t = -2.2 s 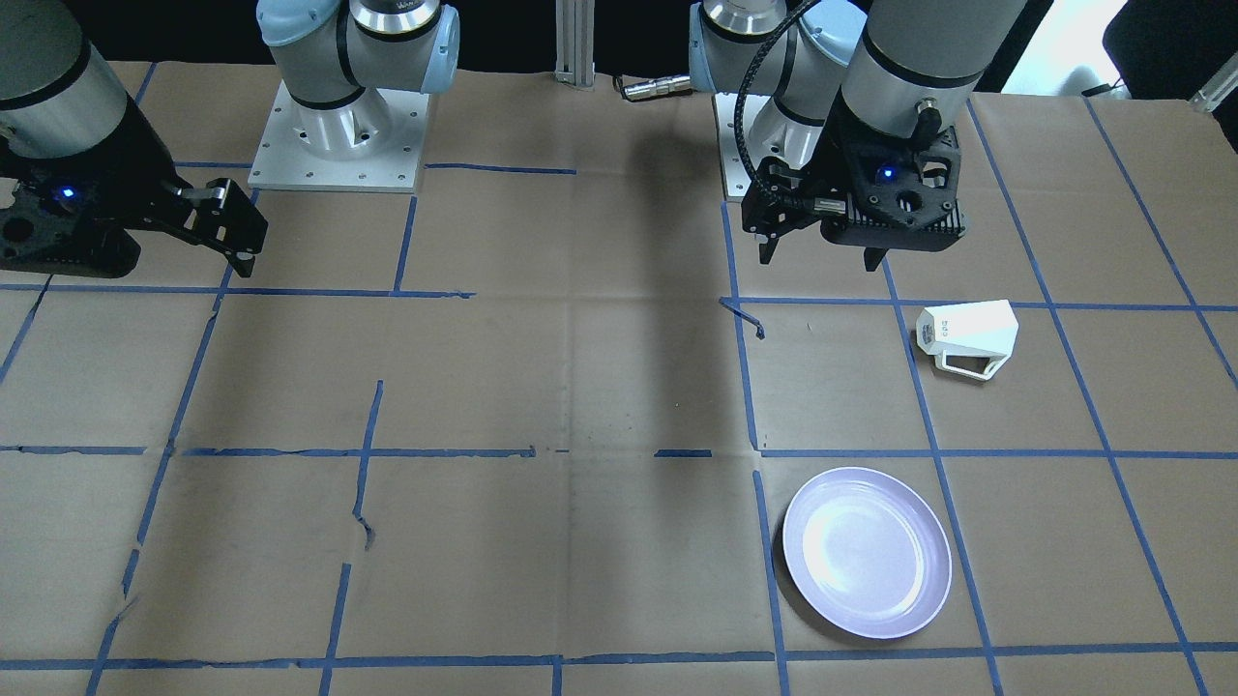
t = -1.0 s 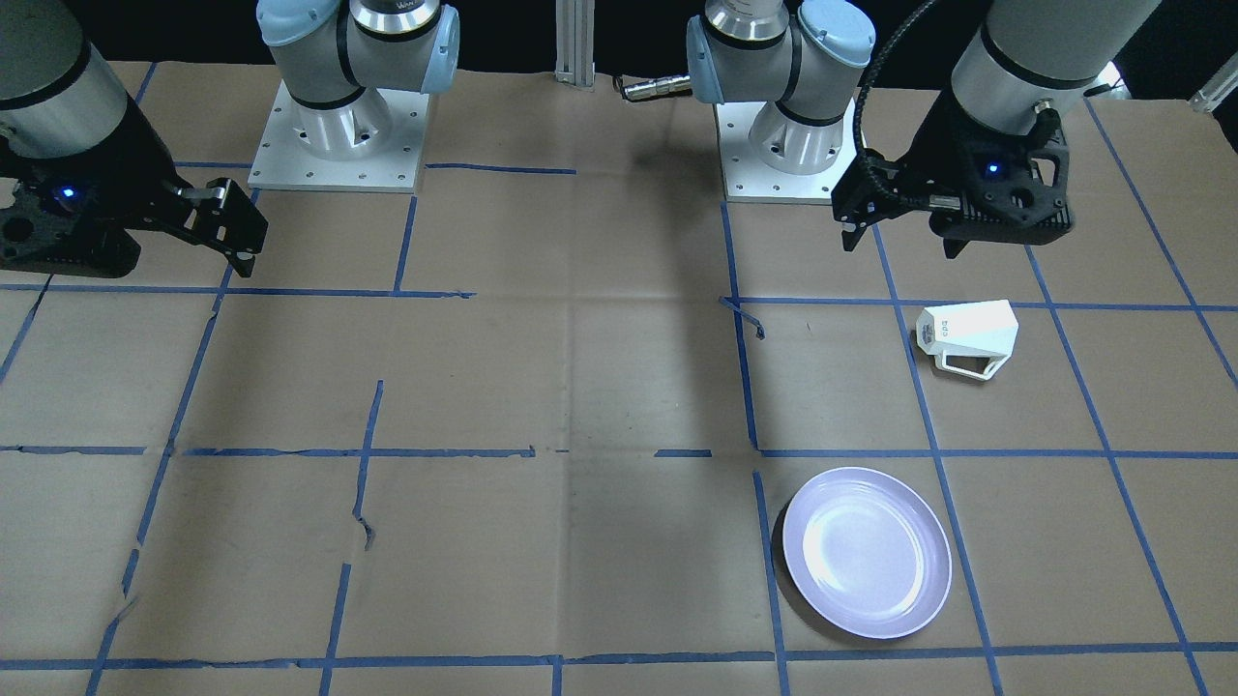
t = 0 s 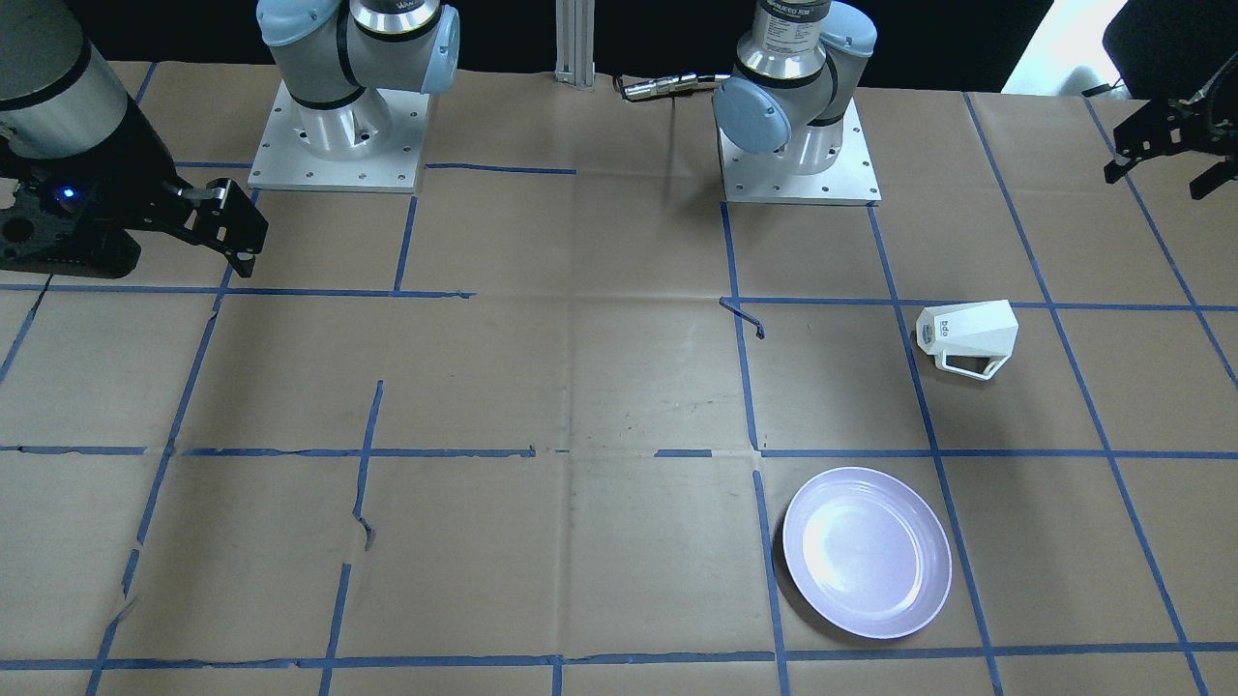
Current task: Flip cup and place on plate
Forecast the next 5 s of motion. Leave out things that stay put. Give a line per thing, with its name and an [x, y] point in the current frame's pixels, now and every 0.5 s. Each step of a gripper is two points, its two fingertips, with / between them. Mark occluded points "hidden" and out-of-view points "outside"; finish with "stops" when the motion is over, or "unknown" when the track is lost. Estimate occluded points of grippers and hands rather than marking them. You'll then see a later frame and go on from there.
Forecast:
white faceted cup: [969, 334] [969, 334] [969, 334] [969, 334] [969, 334] [969, 334] [969, 334] [969, 334] [972, 333] [1002, 317] [1030, 302]
robot's left gripper: [1185, 196]/[1106, 181] [1196, 239]/[1127, 215] [1134, 302]/[1089, 268] [1072, 326]/[1051, 287] [1038, 332]/[1033, 295] [1008, 335]/[1018, 301] [996, 338]/[1016, 307] [996, 337]/[1016, 306] [995, 330]/[1000, 320] [1009, 323]/[1010, 320] [1058, 286]/[1059, 283]

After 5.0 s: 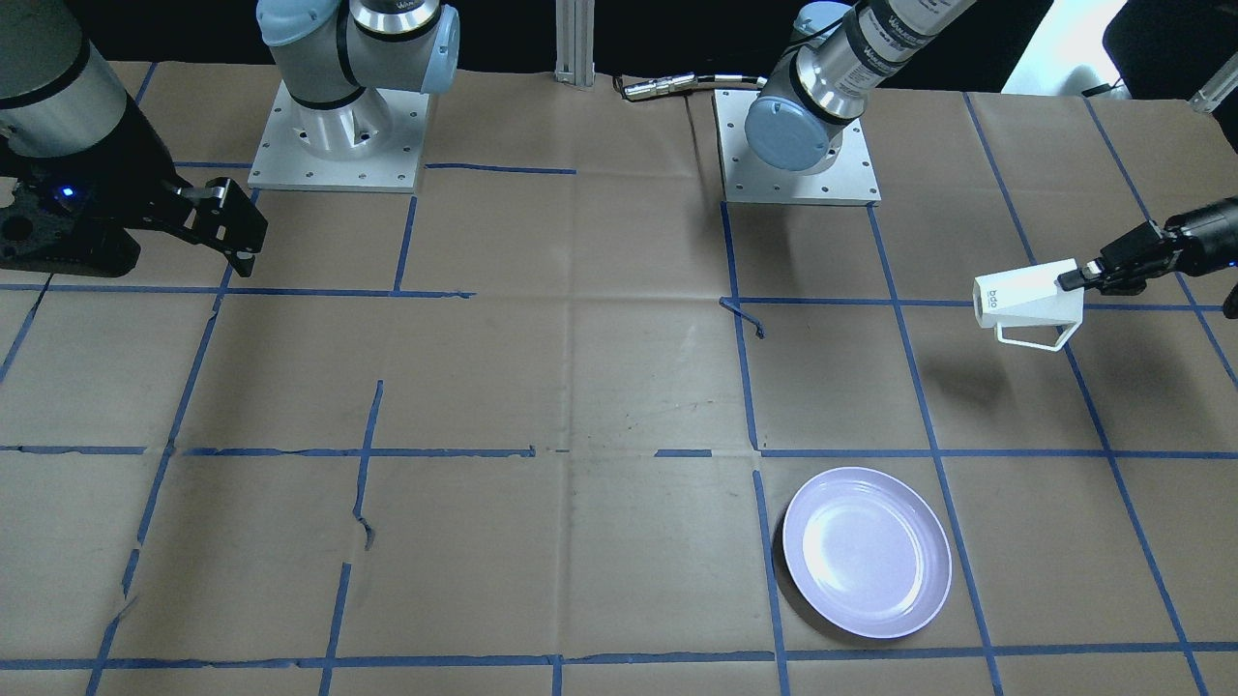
white faceted cup: [1029, 302] [1039, 307] [1013, 374] [966, 476] [929, 503] [894, 522] [876, 532] stops
robot's left gripper: [1056, 288]/[1057, 285] [1066, 276]/[1064, 274] [983, 343]/[977, 342] [922, 443]/[915, 441] [900, 530]/[894, 528] [855, 536]/[850, 535] [851, 526]/[844, 524] [901, 520]/[842, 503] [939, 424]/[845, 403] [874, 309]/[775, 293] [867, 276]/[769, 261]

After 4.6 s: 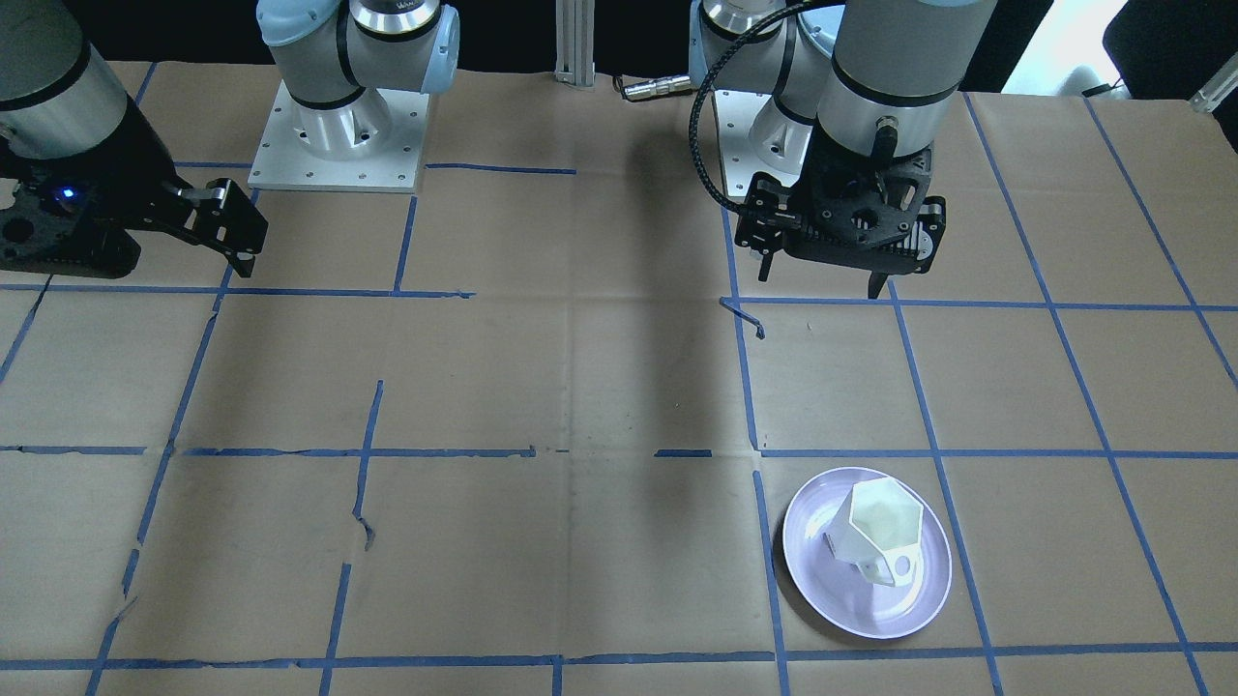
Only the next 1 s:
robot's left gripper: [867, 293]/[768, 277] [868, 274]/[770, 259] [867, 269]/[770, 252]

